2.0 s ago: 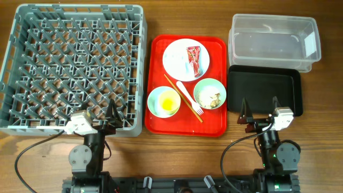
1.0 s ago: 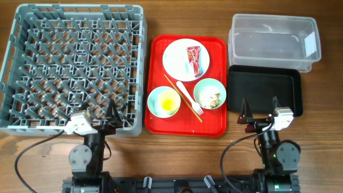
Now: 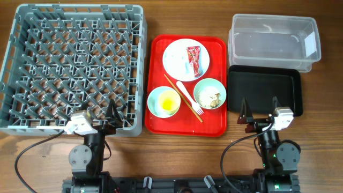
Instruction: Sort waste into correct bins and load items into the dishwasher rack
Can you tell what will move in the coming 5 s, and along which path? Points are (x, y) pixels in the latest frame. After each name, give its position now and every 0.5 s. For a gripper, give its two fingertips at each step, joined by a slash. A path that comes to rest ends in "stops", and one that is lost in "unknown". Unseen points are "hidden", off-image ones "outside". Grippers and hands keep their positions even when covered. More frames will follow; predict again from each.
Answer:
crumpled white napkin: (176, 61) (176, 61) (176, 61) (176, 61) (176, 61) (176, 61) (249, 19) (250, 31) (251, 44) (251, 54) (251, 54)
red wrapper: (194, 60) (194, 60) (194, 60) (194, 60) (194, 60) (194, 60) (194, 60) (197, 57) (199, 55) (219, 24) (248, 44)
robot's left gripper: (85, 105)/(111, 100) (87, 108)/(112, 103) (82, 98)/(110, 90) stops
robot's right gripper: (245, 98)/(273, 97) (242, 96)/(269, 94) (225, 54)/(251, 48) (195, 42)/(219, 31) (171, 61)/(190, 53) (178, 67)/(181, 66) (249, 24)/(263, 27) (189, 42)/(213, 41) (189, 66)/(199, 66) (220, 33)/(220, 33) (248, 24)/(267, 36)

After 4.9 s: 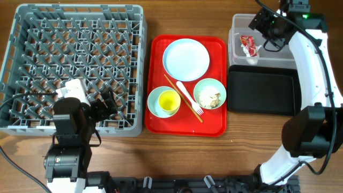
pale green bowl: (210, 94) (210, 94) (210, 94) (210, 94) (210, 94) (211, 93) (217, 87) (244, 80) (257, 71) (255, 71) (233, 68)
rice and food scraps: (210, 98) (210, 98) (210, 98) (210, 98) (210, 98) (211, 98) (218, 92) (247, 88) (255, 92) stops
robot's right gripper: (253, 23)/(270, 36) (227, 59)/(250, 63) (189, 87)/(208, 88) (188, 91)/(202, 93) (191, 92)/(196, 93) (196, 94)/(197, 94) (200, 77)/(200, 77) (234, 76)/(234, 76) (264, 63)/(264, 63) (261, 61)/(261, 61) (231, 59)/(231, 59)

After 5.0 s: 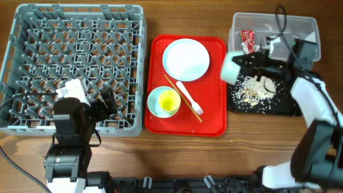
pale green bowl: (233, 68) (209, 66) (185, 65) stops
yellow cup: (169, 101) (169, 101) (169, 101) (169, 101) (167, 86) (170, 63) (164, 59) (150, 68) (149, 65) (150, 63) (152, 63)
robot's left gripper: (82, 98)/(110, 90) (82, 98)/(110, 90) (82, 98)/(110, 90) (82, 98)/(110, 90) (82, 98)/(110, 90) (103, 80)/(127, 80) (143, 59)/(149, 67) (148, 64)/(152, 70) (149, 67)/(153, 72) (143, 64)/(147, 70) (148, 65)/(151, 71)
robot's right gripper: (231, 59)/(231, 59) (206, 47)/(206, 47) (172, 71)/(173, 70) (175, 82)/(189, 78) (178, 92)/(178, 92) (186, 61)/(186, 62) (177, 58)/(177, 58) (163, 70)/(163, 70) (161, 64)/(161, 64) stops

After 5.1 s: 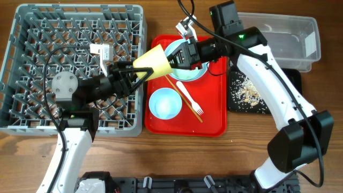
yellow cup: (152, 63) (137, 67) (96, 75) (92, 95) (92, 98) stops
light blue bowl: (165, 103) (165, 103) (165, 103) (165, 103) (165, 103) (165, 103) (158, 93) (120, 54) (99, 46) (93, 55) (91, 61)
robot's left gripper: (148, 65)/(151, 71) (136, 68)/(140, 72) (86, 82)/(98, 77) (83, 102)/(94, 95) (82, 80)/(107, 69) (176, 95)/(196, 104) (178, 107)/(178, 107) (145, 46)/(145, 46) (110, 41)/(110, 41) (88, 67)/(91, 56) (79, 58)/(93, 45)
robot's right gripper: (163, 64)/(163, 65) (175, 60)/(181, 63) (233, 67)/(243, 70) (236, 68)/(246, 70) (228, 65)/(254, 71) (254, 62)/(280, 75) stops

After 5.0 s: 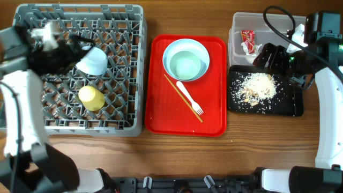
pale green bowl: (185, 65) (185, 65) (185, 65) (177, 64) (153, 47) (129, 30) (116, 32) (106, 40) hidden (106, 40) (106, 40)
robot's left gripper: (79, 58)/(93, 45) (160, 22)/(189, 27) (186, 67)/(206, 75) (189, 73)/(191, 74) (187, 53)/(187, 53) (131, 19)/(131, 19) (117, 25)/(117, 25) (86, 39)/(92, 26) (116, 49)/(141, 41) (169, 97)/(194, 91) (180, 106)/(190, 104)
robot's right gripper: (254, 63)/(280, 75) (256, 68)/(283, 81) (256, 69)/(283, 82) stops

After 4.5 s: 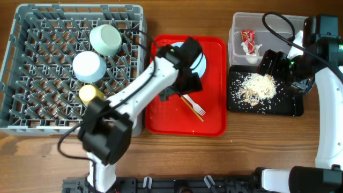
white plastic fork: (190, 100) (188, 104) (185, 108) (167, 93) (139, 66) (132, 58) stops
wooden chopstick: (183, 98) (182, 101) (181, 103) (172, 97) (156, 85) (153, 82) (153, 82) (156, 82) (159, 82) (161, 78) (156, 70)
robot's left gripper: (169, 97)/(194, 91) (180, 106)/(190, 104) (182, 108)/(184, 108) (174, 103)/(174, 103) (136, 63)/(136, 63) (125, 60)/(135, 60) (156, 79)/(172, 81) (153, 89)/(169, 90) (152, 89)/(169, 89) (163, 90)/(163, 90) (152, 66)/(153, 66)

